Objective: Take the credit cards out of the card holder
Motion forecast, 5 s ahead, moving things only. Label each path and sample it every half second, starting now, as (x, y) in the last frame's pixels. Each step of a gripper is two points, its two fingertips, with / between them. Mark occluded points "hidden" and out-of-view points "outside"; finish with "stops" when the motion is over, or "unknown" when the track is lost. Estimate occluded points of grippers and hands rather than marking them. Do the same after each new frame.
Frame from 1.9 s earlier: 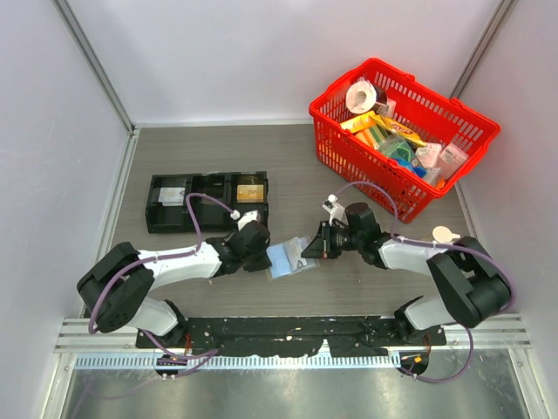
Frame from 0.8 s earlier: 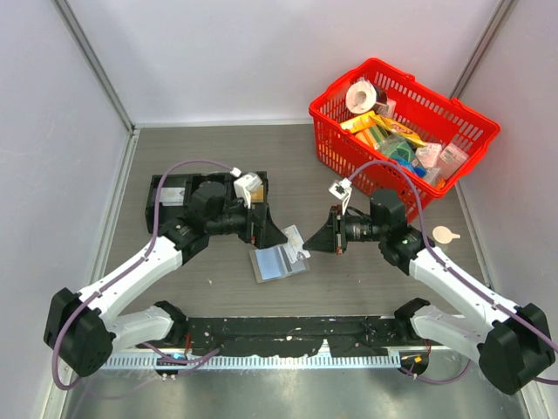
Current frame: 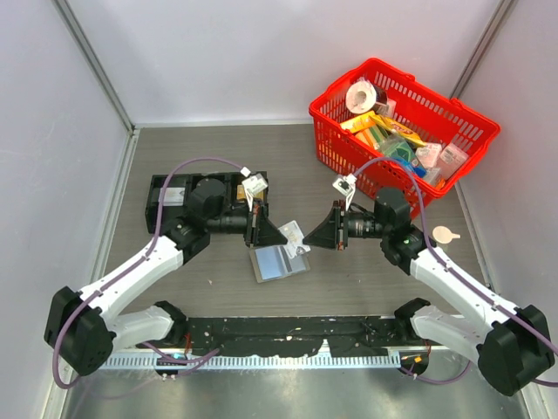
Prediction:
silver credit card: (294, 239) (236, 203) (163, 185) (172, 190) stops
robot's left gripper: (287, 239)/(287, 239) (232, 205)/(232, 205) (163, 187)/(163, 187) (174, 186)/(174, 186) (171, 188)/(178, 183) (155, 180)/(177, 167) (229, 224)/(249, 219) (262, 252)/(270, 252) (261, 263)/(266, 263) stops
robot's right gripper: (303, 241)/(303, 240) (304, 241)/(315, 231) (308, 242)/(321, 231) (308, 243)/(321, 232) (308, 244)/(321, 233) (309, 244)/(324, 234) (293, 251)/(310, 243) (286, 264)/(302, 257) (288, 264)/(302, 258) (289, 262)/(304, 255) (291, 262)/(306, 256)

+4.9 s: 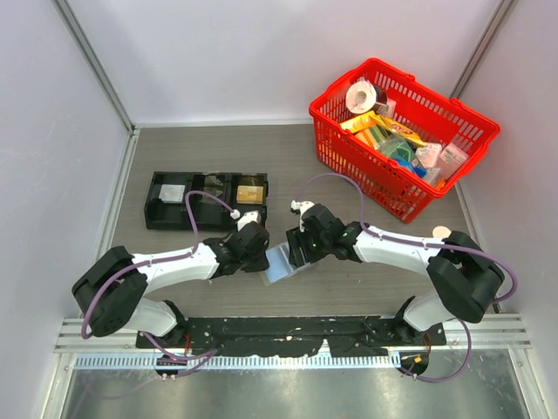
robot's right gripper: (290, 261)/(306, 254) (292, 263)/(306, 256) (290, 261)/(302, 255) (279, 264)/(289, 258) (288, 256)/(294, 253) (297, 249)/(308, 244) (284, 260)/(292, 258) (281, 263)/(284, 263) stops

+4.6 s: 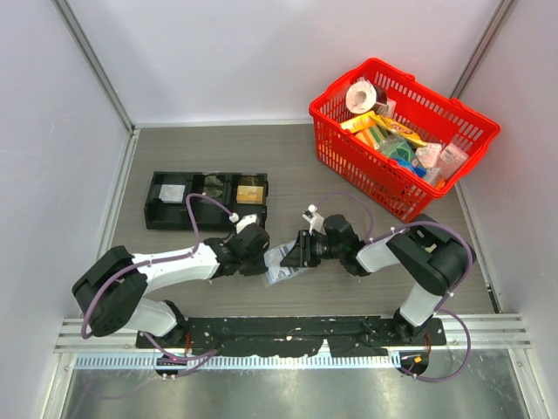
silver credit card: (280, 264) (281, 263) (282, 263) (283, 261) (283, 261) (283, 261) (289, 257) (295, 252) (301, 247) (300, 242) (298, 240)
robot's left gripper: (265, 269)/(265, 269) (265, 269)/(265, 269) (265, 269)/(265, 269) (265, 269)/(265, 268) (266, 268)/(266, 268) (266, 268)/(266, 268) (267, 268)/(267, 268) (266, 268)/(267, 268) (254, 254)/(277, 253) (271, 226)/(290, 235) (294, 236)/(295, 237)
robot's right gripper: (280, 264)/(284, 264) (276, 263)/(279, 263) (280, 264)/(281, 264) (284, 262)/(284, 262) (282, 263)/(287, 262) (278, 261)/(280, 261) (283, 262)/(283, 262) (297, 257)/(297, 257) (308, 249)/(308, 249) (306, 240)/(306, 240) (302, 239)/(302, 239)

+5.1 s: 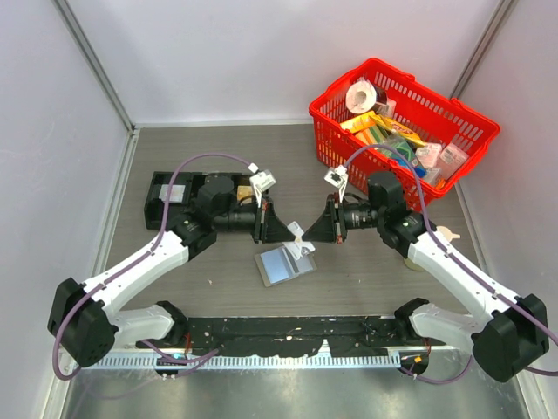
silver credit card: (298, 240) (241, 207) (164, 181) (171, 191) stops
robot's left gripper: (294, 236)/(295, 236) (239, 200)/(240, 200) (160, 177)/(161, 177) (175, 182)/(175, 182) (160, 187)/(176, 178) (180, 173)/(203, 165) (258, 237)/(274, 236) (272, 258)/(281, 258) (263, 266)/(271, 266) stops
robot's right gripper: (302, 238)/(302, 237) (300, 234)/(311, 225) (307, 230)/(324, 220) (307, 232)/(324, 221) (309, 233)/(327, 223) (307, 240)/(323, 231) (289, 262)/(304, 251) (293, 266)/(308, 257) stops

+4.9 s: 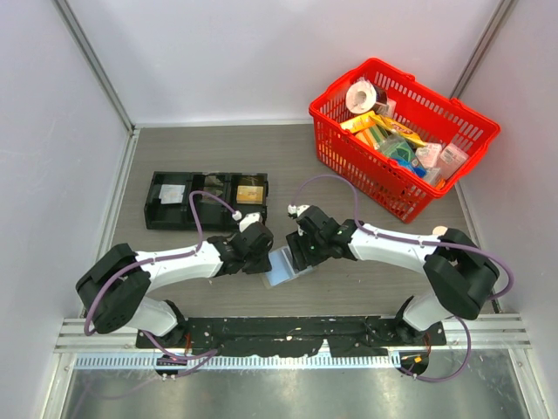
silver credit card: hidden hidden hidden hidden hidden (276, 267) (276, 267) (277, 267) (280, 266) (286, 264) (295, 252)
robot's left gripper: (264, 267)/(270, 266) (264, 267)/(270, 266) (264, 267)/(270, 266) (264, 267)/(270, 266) (255, 265)/(263, 263) (257, 259)/(262, 257) (263, 270)/(264, 270) (268, 269)/(268, 269) (267, 269)/(267, 269) (267, 269)/(267, 269) (258, 263)/(260, 262)
robot's right gripper: (295, 266)/(309, 259) (295, 269)/(308, 262) (290, 269)/(304, 261) (279, 273)/(289, 266) (276, 276)/(286, 270) (282, 267)/(290, 264) (279, 268)/(287, 267) (276, 270)/(281, 269) (281, 269)/(282, 269) (288, 266)/(288, 266) (302, 255)/(302, 255)

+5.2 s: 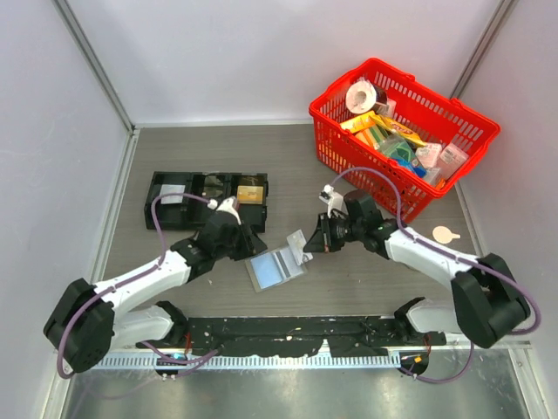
silver credit card: (299, 247) (301, 238) (301, 244) (267, 228) (201, 191) (167, 182) (172, 191) stops
robot's left gripper: (257, 248)/(266, 246) (271, 220)/(289, 233) (289, 232)/(294, 246) (290, 238)/(290, 238) (202, 191)/(202, 191) (160, 172)/(160, 172) (177, 183)/(178, 183) (153, 181)/(175, 174) (203, 188)/(226, 184) (255, 257)/(270, 257) (254, 269)/(265, 269)
robot's right gripper: (305, 250)/(305, 250) (309, 237)/(309, 237) (306, 246)/(306, 246) (304, 247)/(308, 239) (302, 243)/(315, 228) (304, 245)/(316, 230) (304, 245)/(316, 230) (304, 244)/(316, 229) (295, 250)/(309, 238) (279, 268)/(291, 260) (285, 267)/(297, 261)

